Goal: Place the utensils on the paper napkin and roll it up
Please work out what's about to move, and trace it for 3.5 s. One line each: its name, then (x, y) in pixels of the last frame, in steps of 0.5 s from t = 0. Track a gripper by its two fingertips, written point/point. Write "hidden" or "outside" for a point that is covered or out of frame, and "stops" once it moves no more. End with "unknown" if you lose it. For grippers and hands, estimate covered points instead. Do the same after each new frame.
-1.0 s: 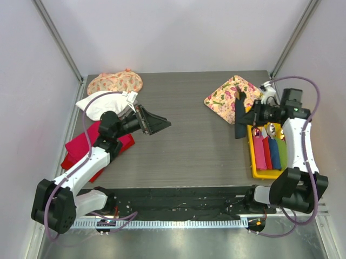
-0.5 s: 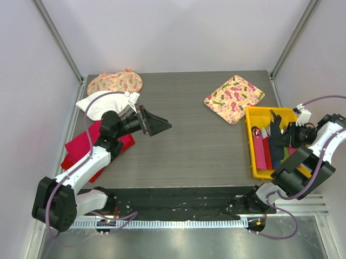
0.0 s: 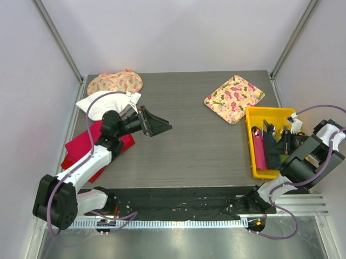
robot's left gripper: (168, 122)/(172, 125) (169, 123)/(173, 126) (169, 126)/(173, 131) (169, 128)/(173, 132) (169, 127)/(173, 131) (169, 128)/(173, 132) (168, 130)/(171, 133) (158, 128)/(165, 129)
robot's right gripper: (270, 152)/(270, 152) (267, 153)/(267, 153) (265, 155)/(265, 155) (265, 156)/(265, 156) (265, 156)/(267, 158) (266, 156)/(270, 159) (268, 153)/(277, 159) (272, 134)/(285, 138)

